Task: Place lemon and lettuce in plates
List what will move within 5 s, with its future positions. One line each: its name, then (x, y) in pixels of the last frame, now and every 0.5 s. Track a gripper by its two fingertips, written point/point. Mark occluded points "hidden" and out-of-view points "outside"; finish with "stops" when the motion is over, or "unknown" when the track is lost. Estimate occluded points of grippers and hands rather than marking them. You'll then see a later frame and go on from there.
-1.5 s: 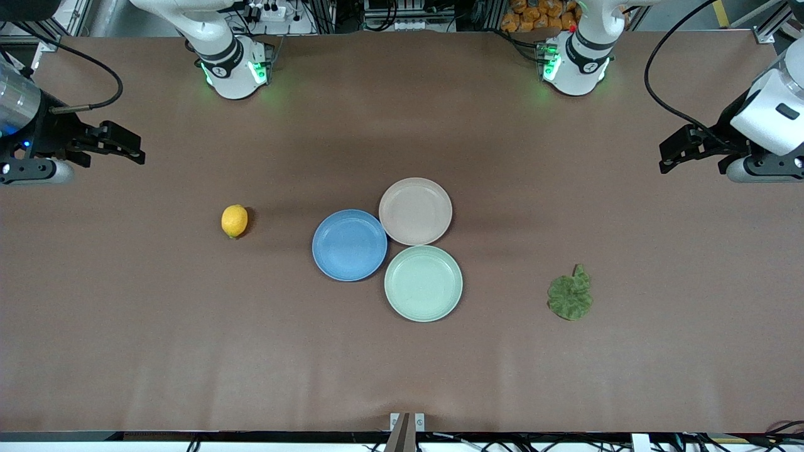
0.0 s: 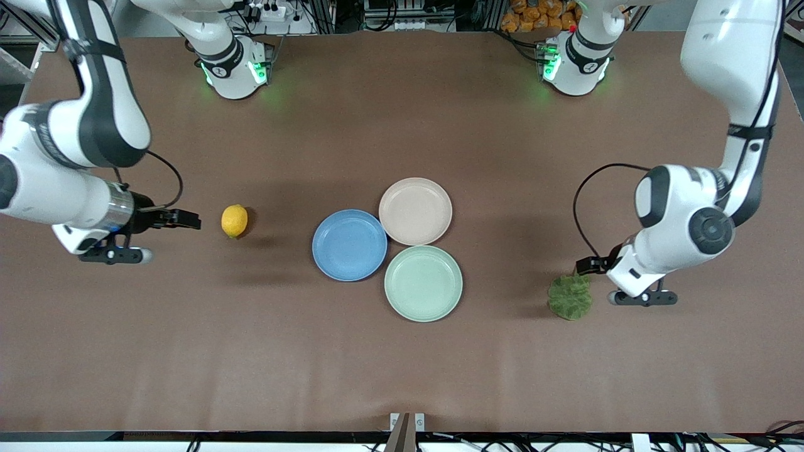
yellow lemon: (234, 221) (234, 221) (234, 221) (235, 221) (239, 222) (252, 224) (304, 228) (342, 233) (346, 237) stops
green lettuce leaf: (570, 295) (570, 295) (569, 297) (562, 298) (542, 299) (493, 264) (451, 228) (427, 214) (420, 211) stops
robot's left gripper: (583, 272)/(618, 272) (568, 279)/(601, 279) (566, 282)/(594, 284) (571, 287)/(576, 288) (546, 285)/(547, 285) (496, 248)/(497, 247) (449, 207)/(450, 207) (423, 198)/(424, 197) (412, 213)/(427, 203) (443, 247)/(475, 227) (519, 264)/(557, 247)
robot's right gripper: (161, 224)/(197, 224) (194, 225)/(226, 227) (210, 228)/(239, 230) (220, 223)/(249, 224) (230, 223)/(249, 223) (237, 226)/(258, 226) (299, 230)/(320, 236) (336, 233)/(355, 240) (331, 236)/(358, 246) (271, 244)/(306, 253) (191, 221)/(232, 226)

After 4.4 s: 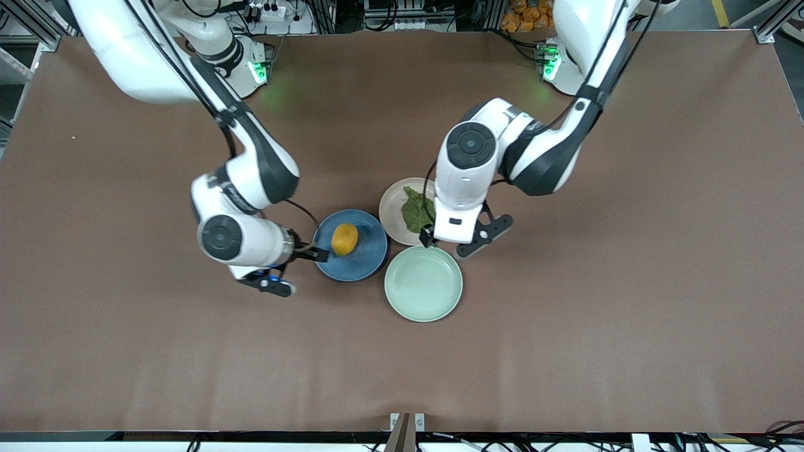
robot's left gripper: (434, 243)/(465, 222) (504, 264)/(542, 246) (569, 260)/(611, 244) (613, 242)/(660, 230) (664, 217)/(714, 210) (680, 187)/(733, 180) (675, 180)/(728, 175) (674, 174)/(729, 170) (679, 167)/(735, 163) (683, 164)/(740, 160) (686, 164)/(742, 159)
robot's right gripper: (289, 244)/(322, 253) (204, 230)/(245, 234) (131, 170)/(179, 179) (84, 149)/(134, 157) (90, 159)/(140, 164) (92, 163)/(143, 164) (91, 166)/(143, 167) (92, 168)/(143, 168) stops

